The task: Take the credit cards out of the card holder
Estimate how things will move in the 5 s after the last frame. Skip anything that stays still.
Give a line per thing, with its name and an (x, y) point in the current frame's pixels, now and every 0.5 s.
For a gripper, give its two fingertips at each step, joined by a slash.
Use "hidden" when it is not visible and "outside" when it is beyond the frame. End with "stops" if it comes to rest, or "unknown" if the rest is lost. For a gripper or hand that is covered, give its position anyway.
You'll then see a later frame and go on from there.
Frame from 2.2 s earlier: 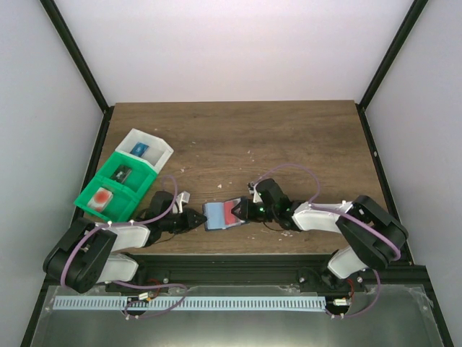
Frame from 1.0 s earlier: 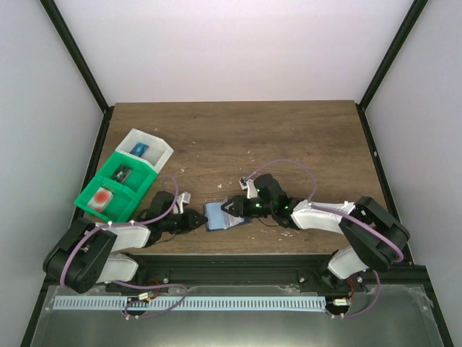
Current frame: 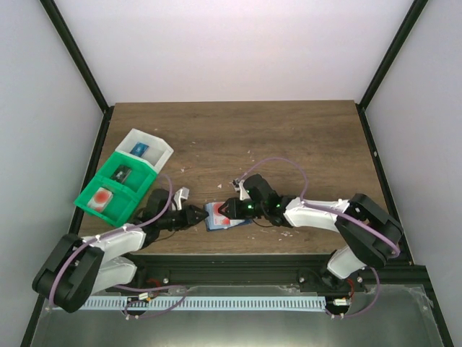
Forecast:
white card with red circles: (221, 213) (221, 213) (221, 213) (222, 213) (222, 213) (221, 213) (229, 212) (235, 209) (236, 199) (230, 191) (227, 194)
robot's left gripper: (203, 215)/(208, 213) (208, 207)/(208, 207) (211, 214)/(211, 214) (211, 214)/(211, 214) (211, 214)/(211, 214) (211, 214)/(211, 214) (209, 214)/(210, 214) (208, 214)/(209, 214) (208, 200)/(214, 197) (208, 199)/(209, 194) (216, 200)/(217, 197)
robot's right gripper: (219, 210)/(225, 210) (225, 208)/(229, 208) (227, 210)/(231, 211) (226, 212)/(230, 212) (228, 214)/(229, 214) (228, 214)/(228, 214) (235, 215)/(235, 215) (242, 212)/(242, 212) (243, 202)/(243, 202) (237, 193)/(237, 193) (232, 196)/(232, 196)

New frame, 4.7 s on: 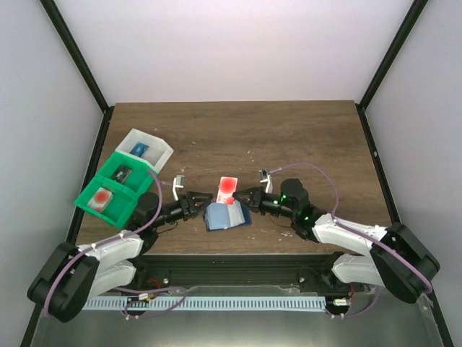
white card with red circles: (227, 190) (227, 197) (227, 203) (227, 210) (227, 212) (223, 198) (220, 186) (217, 181) (192, 169) (150, 162) (123, 169)
robot's left gripper: (210, 199)/(212, 194) (220, 199)/(220, 199) (221, 208)/(221, 208) (221, 217)/(221, 217) (219, 220)/(219, 221) (211, 198)/(211, 198) (210, 190)/(210, 190) (209, 189)/(209, 189) (185, 171)/(185, 171) (142, 167)/(142, 167) (114, 168)/(114, 168)
robot's right gripper: (234, 194)/(234, 194) (231, 197)/(231, 197) (239, 190)/(245, 188) (238, 202)/(246, 197) (235, 208)/(235, 208) (235, 192)/(235, 192) (233, 183)/(233, 183) (233, 184)/(236, 186) (243, 190)/(252, 192) (245, 199)/(257, 199) (244, 205)/(257, 203)

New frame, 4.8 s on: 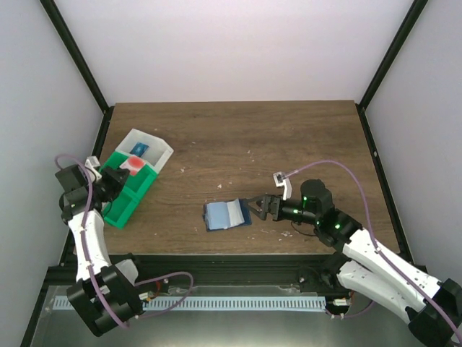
white card with red circles: (132, 166) (106, 176) (104, 185) (102, 194) (102, 198) stops
robot's left gripper: (126, 171)/(126, 171) (102, 180)/(102, 180) (95, 192)/(95, 192) (92, 195)/(92, 195) (99, 195)/(99, 195) (99, 193)/(99, 193) (96, 194)/(96, 194) (91, 197)/(91, 195) (78, 193)/(83, 184) (98, 187)/(100, 184) (100, 197)/(102, 195)

